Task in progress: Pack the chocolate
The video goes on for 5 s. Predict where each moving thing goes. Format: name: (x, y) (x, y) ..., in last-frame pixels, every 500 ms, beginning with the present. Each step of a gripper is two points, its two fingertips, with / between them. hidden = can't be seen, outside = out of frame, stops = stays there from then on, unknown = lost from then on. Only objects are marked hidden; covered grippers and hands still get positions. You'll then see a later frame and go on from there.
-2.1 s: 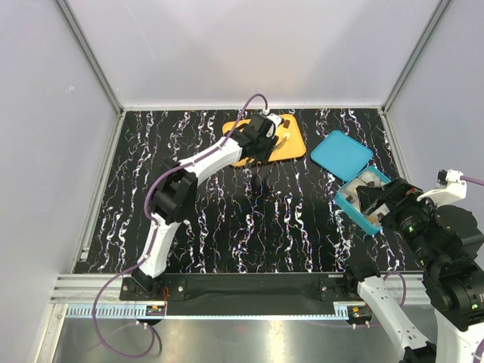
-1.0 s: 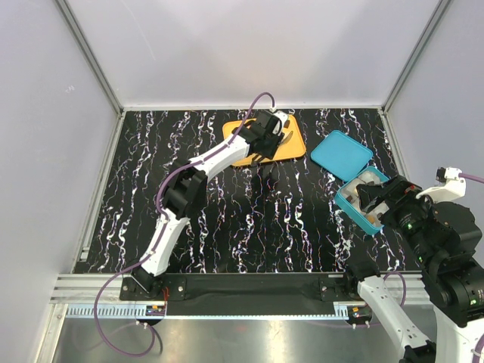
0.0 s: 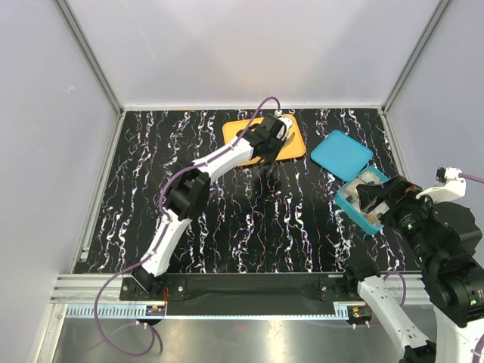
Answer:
metal tongs: (278, 150) (286, 144) (327, 157) (355, 185) (364, 198) (365, 202) (365, 202) (365, 205) stops
robot's left gripper: (267, 154)/(273, 158) (276, 149)/(281, 152) (319, 160)/(324, 163) (352, 193)/(357, 196) (358, 202)/(363, 204) (358, 207)/(363, 209) stops
robot's right gripper: (360, 185)/(387, 196) (361, 185)/(387, 197) (363, 184)/(388, 196) (365, 188)/(391, 200) (365, 189)/(392, 201) (365, 190)/(392, 202) (366, 190)/(393, 202) (369, 191)/(396, 203) stops

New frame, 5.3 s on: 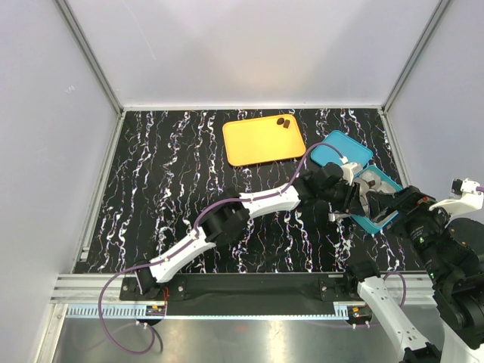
metal tongs: (365, 206) (364, 206) (366, 202) (359, 187) (269, 153) (192, 173) (175, 186) stops
robot's left gripper: (358, 211)/(364, 213) (357, 210)/(363, 213) (357, 207)/(364, 210) (355, 190)/(361, 193) (261, 153)/(268, 153) (178, 167)/(186, 165) (168, 189)/(181, 185) (162, 185)/(185, 177) (196, 171)/(218, 166) (199, 168)/(221, 167) (201, 169)/(222, 168)
robot's right gripper: (370, 191)/(398, 202) (370, 191)/(398, 202) (370, 191)/(398, 202) (367, 187)/(394, 199) (347, 169)/(374, 182) (330, 178)/(355, 190) (328, 184)/(353, 194) (323, 157)/(348, 170) (335, 125)/(345, 134) (324, 134)/(332, 140) (322, 139)/(325, 141)

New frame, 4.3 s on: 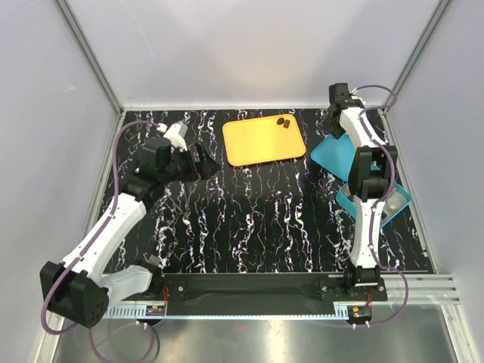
blue box lid: (342, 155) (342, 155) (341, 145) (341, 112) (315, 105) (313, 85) (308, 84) (303, 102) (302, 123) (324, 122) (374, 91)
robot's left gripper: (199, 169)/(221, 167) (201, 169)/(223, 168) (199, 164)/(221, 163) (216, 138)/(233, 136) (258, 120)/(261, 114) (290, 105)/(284, 103) (305, 108)/(296, 106) (292, 109)/(287, 103) (280, 114)/(278, 111) (270, 129)/(273, 123) (307, 150)/(319, 152)
robot's right gripper: (327, 131)/(335, 137) (322, 138)/(328, 143) (322, 136)/(322, 136) (329, 92)/(329, 92) (312, 88)/(312, 88) (314, 76)/(314, 76) (311, 75)/(311, 75) (316, 91)/(316, 91) (317, 118)/(319, 120) (338, 111)/(340, 113) (392, 84)/(395, 86)

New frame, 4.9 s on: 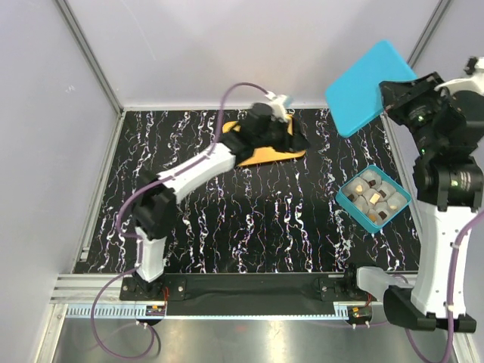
white chocolate piece: (393, 206) (393, 206) (393, 206) (391, 206) (380, 205) (371, 203) stops
blue box lid: (372, 88) (388, 107) (384, 124) (381, 130) (377, 134) (365, 136) (351, 141) (344, 152) (339, 168) (344, 182) (347, 186)
blue box of chocolates: (373, 199) (373, 199) (373, 199) (370, 198) (360, 199) (351, 199) stops
robot's left gripper: (298, 144)/(309, 145) (327, 184)/(338, 188) (336, 180)/(347, 183) (333, 185)/(342, 188) (321, 187)/(329, 188) (298, 177)/(312, 178) (297, 138)/(305, 135) (315, 146)/(317, 145) (321, 160)/(323, 158) (327, 171)/(329, 169) (328, 176)/(332, 175)
robot's right gripper: (384, 84)/(387, 86) (404, 103)/(407, 105) (394, 118)/(397, 120) (395, 120)/(397, 122) (389, 125)/(391, 127) (374, 113)/(377, 115) (354, 136)/(355, 137) (349, 137)/(351, 138) (356, 159)/(362, 166) (361, 174)/(367, 181) (364, 177)/(369, 185)

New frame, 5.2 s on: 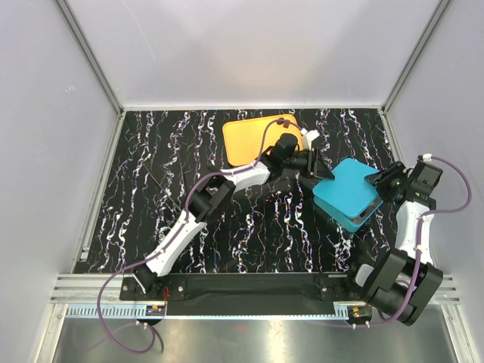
robot's right gripper: (367, 178)/(373, 186) (368, 181)/(374, 192) (370, 183)/(378, 194) (373, 188)/(383, 203) (380, 192)/(390, 207) (381, 190)/(392, 205) (385, 191)/(396, 206) (386, 192)/(397, 207) (386, 194)/(398, 211) (383, 196)/(395, 215) (382, 197)/(394, 215)

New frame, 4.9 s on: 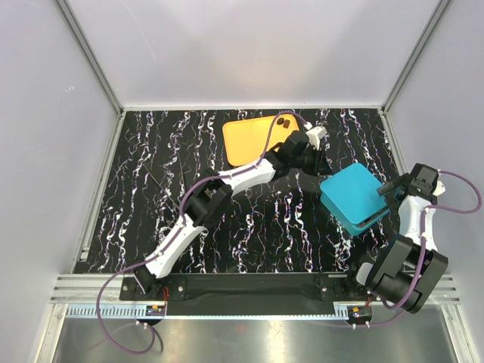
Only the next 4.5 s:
robot's left gripper: (328, 171)/(331, 172) (327, 175)/(329, 175) (329, 178)/(331, 179) (328, 181)/(330, 182) (326, 183)/(328, 183) (316, 162)/(319, 163) (334, 173)/(336, 173) (328, 187)/(330, 187) stops
robot's right gripper: (382, 196)/(394, 214) (381, 196)/(393, 214) (382, 195)/(394, 214) (382, 196)/(394, 214) (387, 201)/(390, 207) (386, 199)/(393, 212) (372, 189)/(372, 189) (366, 190)/(366, 190) (367, 210)/(367, 210) (369, 180)/(369, 180)

